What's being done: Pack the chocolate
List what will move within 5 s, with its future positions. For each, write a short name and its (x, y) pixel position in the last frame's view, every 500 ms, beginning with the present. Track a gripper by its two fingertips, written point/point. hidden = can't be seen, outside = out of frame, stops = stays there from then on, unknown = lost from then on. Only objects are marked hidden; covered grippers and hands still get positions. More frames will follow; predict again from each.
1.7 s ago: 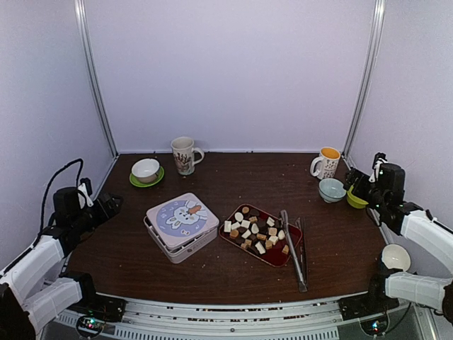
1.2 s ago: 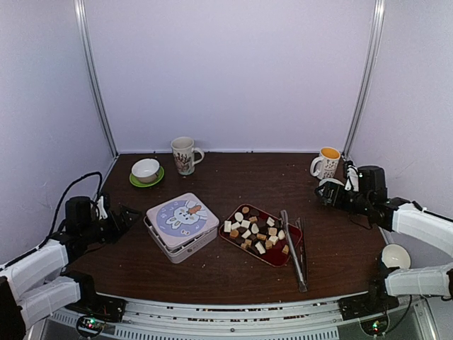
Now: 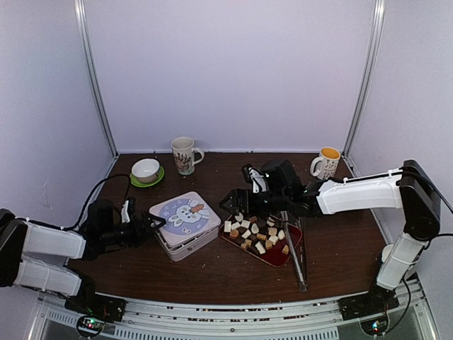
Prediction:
tin lid with bunny picture: (185, 217) (186, 215) (187, 214) (187, 213) (187, 213) (188, 212) (190, 211) (191, 211) (192, 210) (192, 210) (191, 205)
robot's left gripper: (154, 232)/(165, 221) (156, 225)/(167, 214) (150, 215)/(162, 206) (157, 219)/(167, 208) (157, 221)/(169, 207) (160, 220)/(172, 206) (161, 222)/(173, 207) (159, 221)/(173, 207) (164, 220)/(176, 207) (167, 220)/(177, 209) (168, 208)/(174, 201)
robot's right gripper: (220, 206)/(241, 208) (206, 208)/(227, 213) (200, 209)/(221, 215) (197, 211)/(218, 217) (197, 211)/(217, 217) (197, 212)/(217, 218) (200, 214)/(220, 218) (205, 213)/(221, 215) (206, 214)/(222, 217) (205, 215)/(220, 217) (204, 213)/(218, 216)

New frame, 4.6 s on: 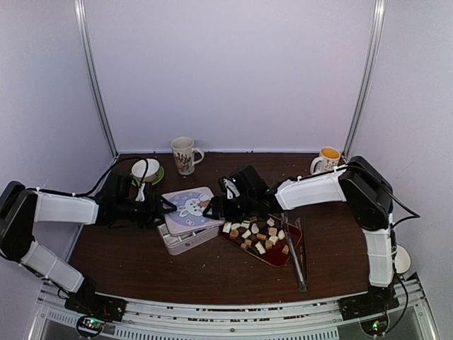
tin lid with bunny picture: (193, 210) (190, 203) (188, 194) (174, 193) (124, 169) (109, 210) (112, 229) (121, 242) (125, 242) stops
robot's left gripper: (167, 218)/(176, 208) (169, 208)/(174, 202) (167, 197)/(169, 194) (160, 193)/(161, 192) (117, 171)/(118, 171) (111, 210)/(113, 211) (123, 226)/(126, 227) (138, 238)/(146, 239) (149, 241)/(157, 241) (133, 230)/(138, 229) (143, 241)/(143, 241)
robot's right gripper: (204, 214)/(219, 217) (203, 212)/(216, 215) (203, 203)/(216, 207) (204, 197)/(217, 200) (208, 193)/(221, 195) (214, 199)/(228, 200) (217, 199)/(231, 200) (223, 202)/(237, 202) (225, 200)/(240, 201) stops

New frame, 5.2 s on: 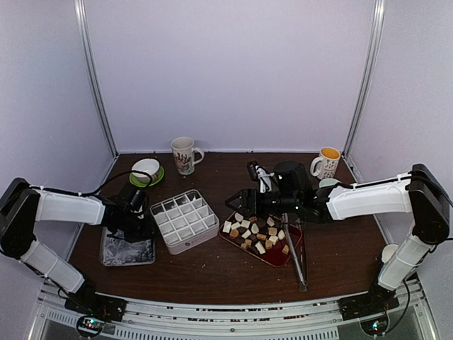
tin lid with bunny picture: (128, 242) (140, 247) stops
pink tin box with dividers: (184, 222) (187, 220) (187, 220) (188, 219) (191, 218) stops
robot's left gripper: (153, 236)/(153, 236) (161, 238)/(161, 238) (138, 219)/(140, 218) (139, 199)/(142, 198) (156, 203)/(158, 202) (161, 215)/(163, 214) (156, 207)/(158, 206) (150, 196)/(154, 195) (148, 189)/(156, 188) stops
robot's right gripper: (226, 202)/(241, 203) (227, 202)/(241, 203) (229, 205)/(244, 205) (242, 213)/(258, 212) (253, 218)/(269, 215) (268, 222)/(288, 219) (286, 235)/(309, 233) (294, 254)/(313, 254) (292, 256)/(309, 257) (293, 257)/(306, 258) (298, 248)/(317, 249)

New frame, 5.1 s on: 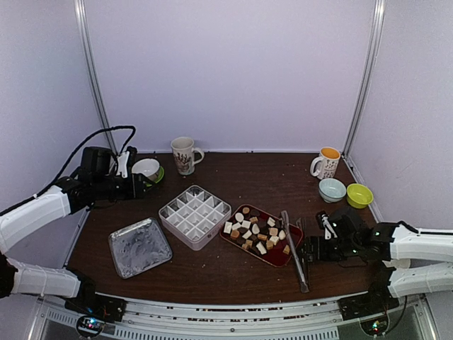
metal tongs: (298, 250) (299, 249) (301, 248) (301, 246) (302, 245) (299, 246) (296, 246) (296, 246) (300, 238) (287, 226) (239, 240)
robot's left gripper: (147, 187)/(156, 186) (146, 186)/(155, 185) (146, 186)/(155, 185) (147, 186)/(156, 185) (152, 190)/(162, 189) (157, 190)/(166, 190) (158, 190)/(167, 190) (159, 191)/(168, 190) (160, 191)/(169, 191) (165, 194)/(175, 196) (176, 204)/(189, 220)
robot's right gripper: (297, 252)/(317, 252) (289, 261)/(307, 259) (297, 253)/(310, 252) (301, 250)/(314, 249) (304, 248)/(317, 247) (298, 250)/(308, 249) (300, 250)/(310, 249) (297, 255)/(305, 255) (307, 249)/(307, 249) (298, 232)/(298, 232) (246, 246)/(246, 245)

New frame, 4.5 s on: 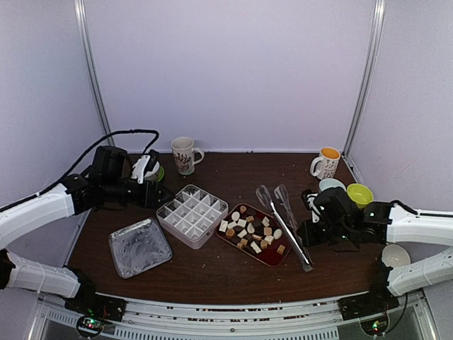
metal tongs: (287, 226) (239, 240) (235, 255) (233, 265) (232, 266) (233, 267) (232, 268) (232, 269) (232, 271) (233, 274) (233, 276)
robot's left gripper: (165, 194)/(175, 196) (176, 204)/(189, 220) (174, 219)/(185, 243) (196, 244)/(199, 265) (205, 258)/(206, 275) (201, 269)/(201, 281) (206, 275)/(206, 277) (205, 279)/(205, 280) (205, 281)/(205, 281) stops
robot's right gripper: (298, 232)/(298, 232) (246, 246)/(246, 245) (244, 258)/(245, 257) (245, 261)/(245, 259) (249, 270)/(249, 270) (254, 274)/(254, 274) (256, 276)/(256, 275) (256, 276)/(257, 271) (255, 278)/(258, 268) (253, 280)/(256, 269) (253, 285)/(256, 273)

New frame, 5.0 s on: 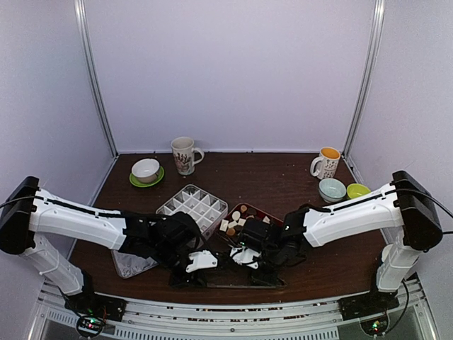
pink tin box with dividers: (192, 216) (192, 216) (192, 216) (192, 216) (192, 216) (192, 216) (192, 216) (192, 216) (192, 216) (195, 215) (201, 220)
red tray of chocolates: (256, 234) (256, 234) (256, 234) (256, 234) (256, 234) (256, 234) (256, 234) (256, 234) (256, 234) (259, 235) (265, 236)
metal tongs: (233, 276) (233, 273) (232, 269) (233, 267) (235, 267) (237, 265) (241, 255) (255, 232) (279, 233) (293, 240) (297, 242)
robot's left gripper: (205, 284)/(205, 284) (205, 284)/(205, 284) (205, 280)/(205, 280) (205, 276)/(205, 276) (203, 275)/(203, 275) (204, 266)/(204, 276) (192, 231)/(196, 250) (150, 193)/(169, 198) (160, 202)/(177, 203) (172, 206)/(186, 205) (174, 216)/(188, 215)
robot's right gripper: (253, 285)/(256, 273) (252, 285)/(256, 271) (245, 281)/(253, 252) (249, 285)/(257, 255) (251, 279)/(255, 264) (253, 279)/(255, 268) (258, 274)/(262, 263) (265, 251)/(272, 243) (285, 252)/(294, 246) (303, 261)/(313, 255) (305, 262)/(316, 257)

